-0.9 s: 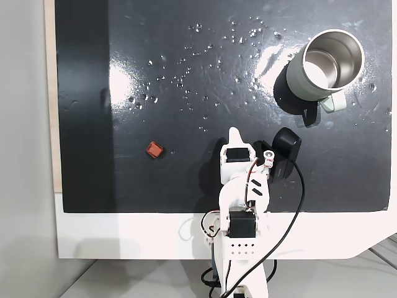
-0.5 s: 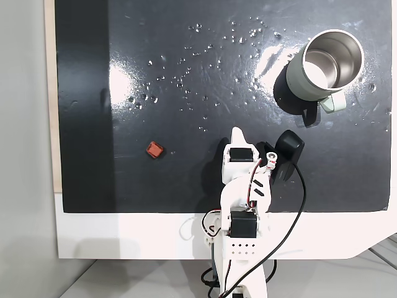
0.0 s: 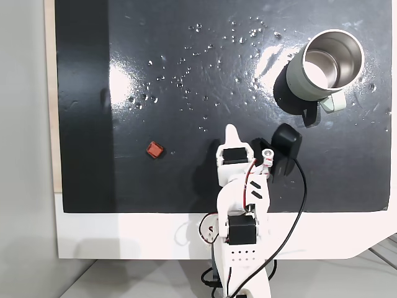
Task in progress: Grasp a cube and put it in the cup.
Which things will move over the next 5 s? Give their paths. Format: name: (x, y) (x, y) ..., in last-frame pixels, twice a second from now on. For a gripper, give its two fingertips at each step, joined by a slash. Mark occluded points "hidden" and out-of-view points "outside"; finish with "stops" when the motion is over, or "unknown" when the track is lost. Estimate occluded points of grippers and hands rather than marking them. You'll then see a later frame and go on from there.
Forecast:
gripper: (233, 128)/(233, 128) (185, 118)/(185, 118) (159, 145)/(159, 145) (157, 146)/(157, 146) (156, 153)/(155, 152) (160, 154)/(147, 141) (163, 154)/(151, 143) (166, 155)/(159, 148) (165, 154)/(160, 149) (162, 136)/(157, 130) (177, 122)/(173, 115)

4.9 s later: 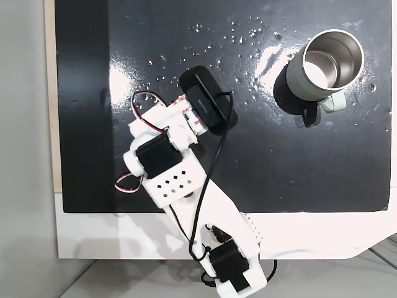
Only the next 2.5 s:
gripper: (168, 127)/(164, 120) (240, 95)/(239, 86) (309, 79)/(310, 69) (343, 76)/(345, 67) (342, 69)/(344, 59) (340, 72)/(345, 48)

